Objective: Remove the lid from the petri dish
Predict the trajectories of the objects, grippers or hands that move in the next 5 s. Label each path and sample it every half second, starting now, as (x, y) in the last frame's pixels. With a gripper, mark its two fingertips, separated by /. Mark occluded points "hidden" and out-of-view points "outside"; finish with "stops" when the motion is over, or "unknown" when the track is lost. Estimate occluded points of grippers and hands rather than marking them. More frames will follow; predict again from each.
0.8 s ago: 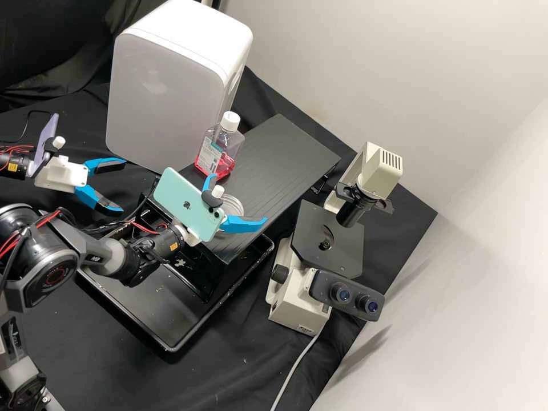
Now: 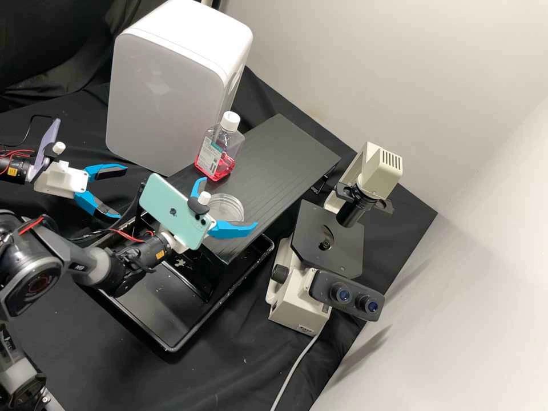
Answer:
robot's right gripper: (253, 227)/(203, 181) (241, 243)/(192, 198) (246, 242)/(198, 196) (249, 228)/(214, 194) (246, 226)/(210, 193) (246, 226)/(210, 193) (251, 227)/(216, 192) (246, 217)/(209, 181) (221, 188)/(179, 157) (214, 194)/(173, 166) (214, 195)/(174, 167)

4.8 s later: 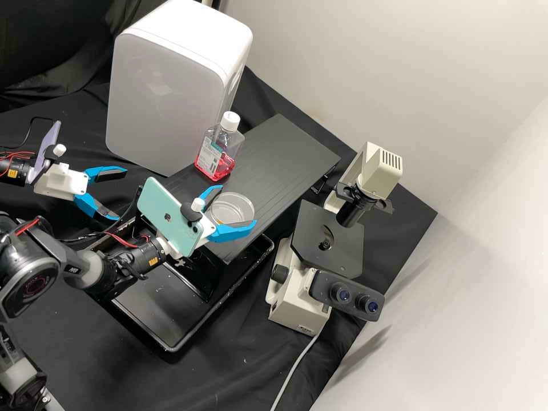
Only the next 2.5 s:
clear round petri dish lid: (232, 210) (218, 201) (205, 192) (192, 184) stops
robot's right gripper: (253, 225)/(217, 188) (222, 188)/(180, 156) (215, 194)/(174, 165) (214, 195)/(173, 167) (218, 202)/(178, 173) (222, 209)/(169, 171)

